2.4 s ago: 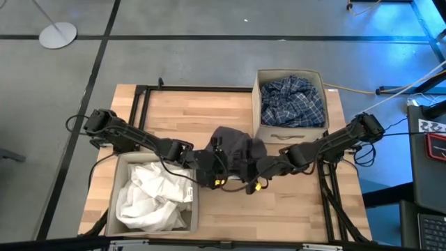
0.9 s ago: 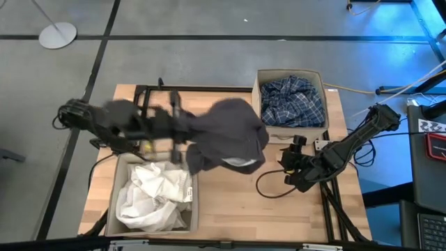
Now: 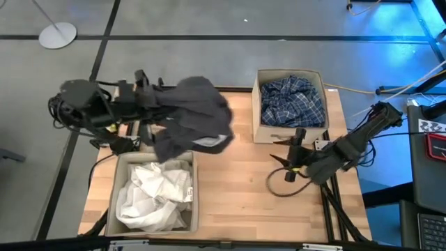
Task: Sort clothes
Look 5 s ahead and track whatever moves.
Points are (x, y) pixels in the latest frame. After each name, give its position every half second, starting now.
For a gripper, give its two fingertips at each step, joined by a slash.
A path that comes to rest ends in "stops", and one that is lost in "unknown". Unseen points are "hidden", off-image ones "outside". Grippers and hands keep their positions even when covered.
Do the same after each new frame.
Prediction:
dark gray garment: (192, 119) (212, 144) (218, 154) (217, 156) (216, 159) (238, 132) (276, 83) (289, 80) (288, 93) (287, 100) (288, 104)
robot's left gripper: (179, 95)/(179, 100) (220, 120)/(221, 125) (236, 134)/(235, 139) (239, 136)/(238, 141) (240, 135)/(239, 141) (223, 113)/(223, 128) (189, 96)/(191, 110) (189, 102)/(190, 115) (190, 105)/(192, 118) stops
robot's right gripper: (270, 155)/(273, 144) (275, 151)/(275, 135) (259, 148)/(257, 127) (238, 157)/(236, 135) (231, 147)/(230, 142) (250, 118)/(250, 116) (293, 70)/(295, 68) (304, 63)/(306, 61) (295, 82)/(296, 81) (284, 100)/(285, 99) (281, 108)/(282, 107)

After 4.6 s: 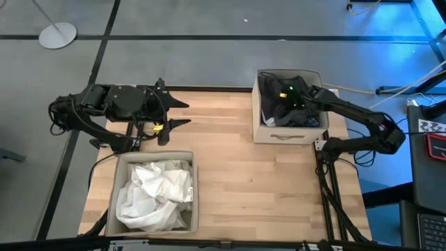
robot's left gripper: (189, 106)/(191, 119) (189, 107)/(190, 120) (189, 107)/(190, 119) (189, 106)/(191, 119) (189, 106)/(190, 119) (189, 106)/(190, 119) (189, 107)/(191, 119) (181, 106)/(183, 116) (177, 117)/(178, 121) (174, 130)/(174, 131) (169, 129)/(169, 131)
robot's right gripper: (283, 103)/(284, 102) (280, 108)/(282, 107) (280, 105)/(287, 100) (286, 92)/(294, 86) (275, 88)/(282, 83) (274, 92)/(280, 87) (280, 80)/(287, 74) (279, 111)/(281, 101) (278, 140)/(277, 129) (282, 151)/(279, 141) (279, 156)/(277, 146)

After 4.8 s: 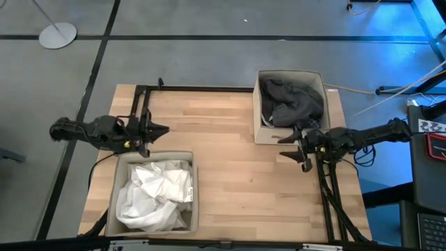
robot's left gripper: (170, 129)/(170, 130) (169, 129)/(169, 131) (169, 128)/(169, 129) (173, 133)/(173, 134) (176, 133)/(176, 134) (176, 137)/(176, 138) stops
robot's right gripper: (280, 153)/(278, 142) (282, 155)/(280, 145) (286, 160)/(282, 150) (282, 155)/(280, 145) (282, 155)/(280, 145) (281, 157)/(279, 148) (283, 158)/(281, 149) (284, 162)/(281, 152) (282, 159)/(280, 148) stops

